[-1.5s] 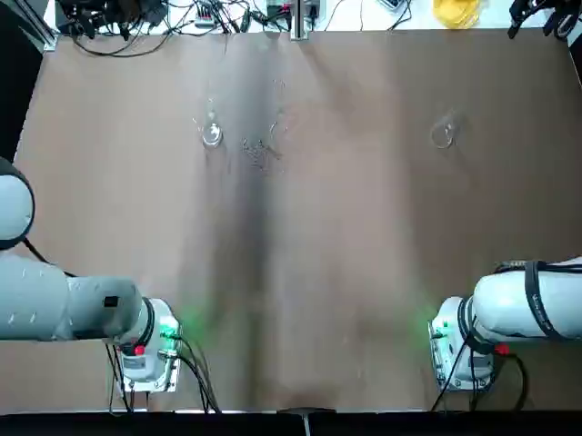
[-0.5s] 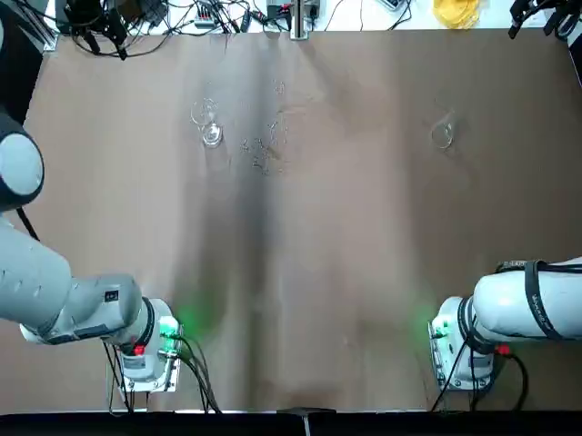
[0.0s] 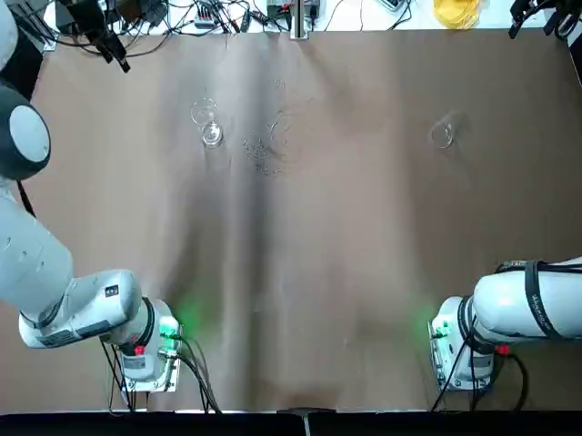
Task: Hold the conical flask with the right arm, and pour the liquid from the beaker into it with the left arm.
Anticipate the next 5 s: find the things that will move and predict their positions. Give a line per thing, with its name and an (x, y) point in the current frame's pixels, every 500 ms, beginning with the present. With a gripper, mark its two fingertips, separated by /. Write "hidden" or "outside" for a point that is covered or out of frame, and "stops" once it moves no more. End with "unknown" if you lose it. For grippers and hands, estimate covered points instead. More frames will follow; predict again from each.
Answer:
left gripper: (127, 71)/(109, 62) (144, 80)/(132, 66) (160, 89)/(155, 70) (175, 100)/(176, 77) (184, 120)/(186, 95) (193, 135)/(197, 108) (206, 132)/(208, 104) (209, 132)/(212, 106) (208, 139)/(210, 113) (210, 137)/(211, 111) (211, 135)/(212, 109)
right gripper: (511, 38)/(547, 35) (511, 38)/(547, 35) (511, 38)/(547, 35) (511, 38)/(546, 34) (509, 38)/(544, 33) (507, 38)/(542, 33) (503, 41)/(537, 37) (502, 42)/(535, 38) (499, 41)/(533, 38) (490, 47)/(520, 43) (482, 53)/(508, 48)

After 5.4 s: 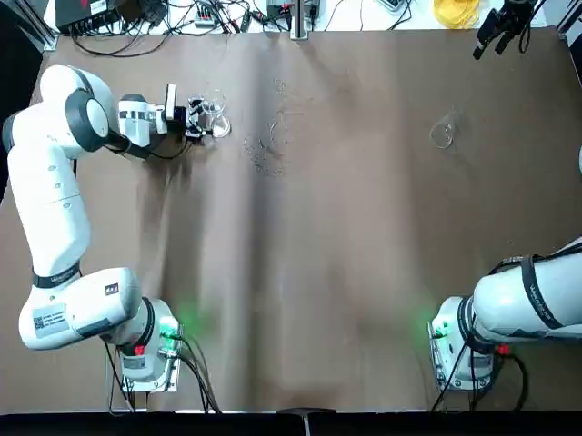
left gripper: (212, 132)/(213, 107) (210, 129)/(210, 104) (208, 124)/(208, 99) (206, 130)/(207, 104) (209, 133)/(211, 107) (211, 133)/(213, 107) (212, 131)/(214, 105) (213, 129)/(215, 102) (217, 128)/(219, 100) stops
right gripper: (476, 59)/(498, 54) (481, 67)/(488, 68) (487, 64)/(491, 79) (482, 75)/(490, 95) (476, 83)/(485, 107) (471, 87)/(479, 112) (467, 90)/(474, 116) (465, 94)/(472, 118) (463, 94)/(469, 119) (460, 97)/(466, 121) (456, 102)/(462, 123)

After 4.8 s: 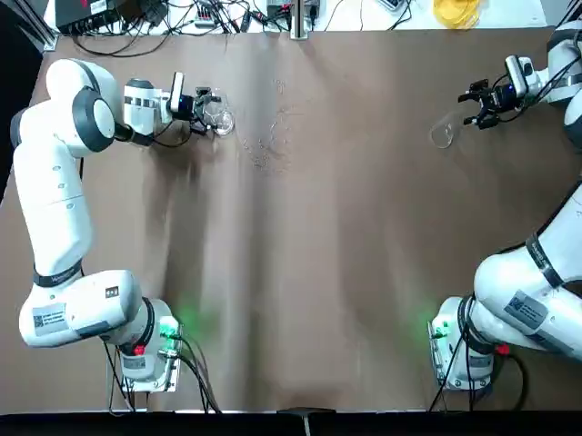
clear glass beaker: (219, 112) (221, 112) (223, 112) (225, 113) (227, 111) (227, 106) (230, 98) (250, 75) (268, 66) (282, 64) (289, 67)
clear glass conical flask: (446, 130) (446, 129) (447, 130) (445, 131) (439, 127) (424, 121) (406, 114) (369, 101) (345, 106) (328, 114) (319, 119)
left gripper: (218, 127)/(221, 99) (221, 127)/(224, 99) (224, 127)/(227, 99) (227, 128)/(230, 100) (229, 127)/(233, 100) (230, 121)/(233, 95) (233, 112)/(236, 87) (252, 91)/(255, 66) (271, 83)/(273, 59) (283, 81)/(283, 58) (290, 87)/(289, 63)
right gripper: (457, 100)/(464, 123) (453, 105)/(459, 123) (450, 108)/(454, 123) (449, 108)/(452, 121) (443, 104)/(445, 116) (428, 97)/(431, 110) (410, 90)/(413, 103) (371, 77)/(370, 89) (347, 81)/(345, 92) (328, 89)/(326, 99) (319, 92)/(316, 103)

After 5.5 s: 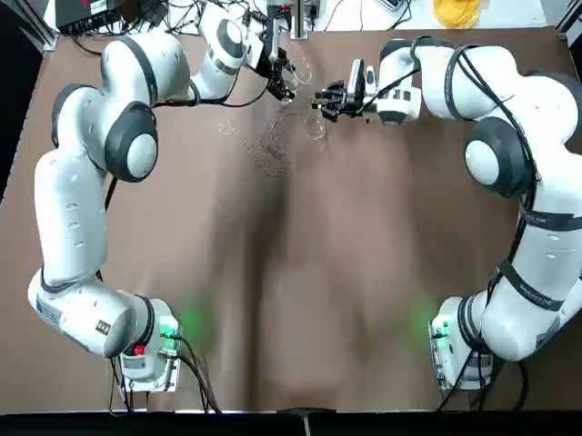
right gripper: (315, 94)/(312, 105) (311, 98)/(309, 109) (311, 98)/(308, 109) (310, 99)/(307, 110) (310, 100)/(307, 111) (309, 101)/(307, 112) stops

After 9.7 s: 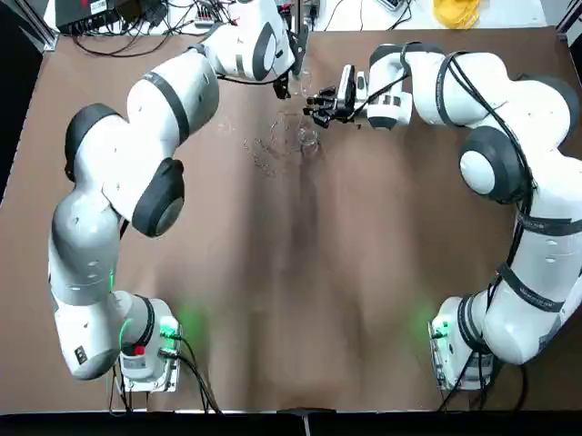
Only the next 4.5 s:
clear glass beaker: (296, 83) (297, 72) (267, 65) (235, 61) (217, 92) (211, 107) (207, 109) stops
clear glass conical flask: (307, 127) (308, 127) (324, 114) (342, 102) (369, 103) (406, 109) (429, 113) (441, 119) (452, 126) (454, 132)
left gripper: (289, 97)/(297, 71) (290, 94)/(296, 62) (264, 88)/(269, 57) (236, 84)/(241, 54) (220, 108)/(223, 80) (215, 122)/(217, 94) (210, 125)/(212, 97) (199, 119)/(200, 91) (187, 113)/(188, 85) (179, 87)/(182, 60)
right gripper: (307, 100)/(303, 111) (307, 100)/(304, 111) (324, 87)/(320, 98) (342, 74)/(338, 85) (369, 79)/(366, 91) (409, 86)/(406, 98) (432, 91)/(431, 104) (446, 96)/(446, 109) (461, 101)/(461, 114) (462, 109)/(462, 121)

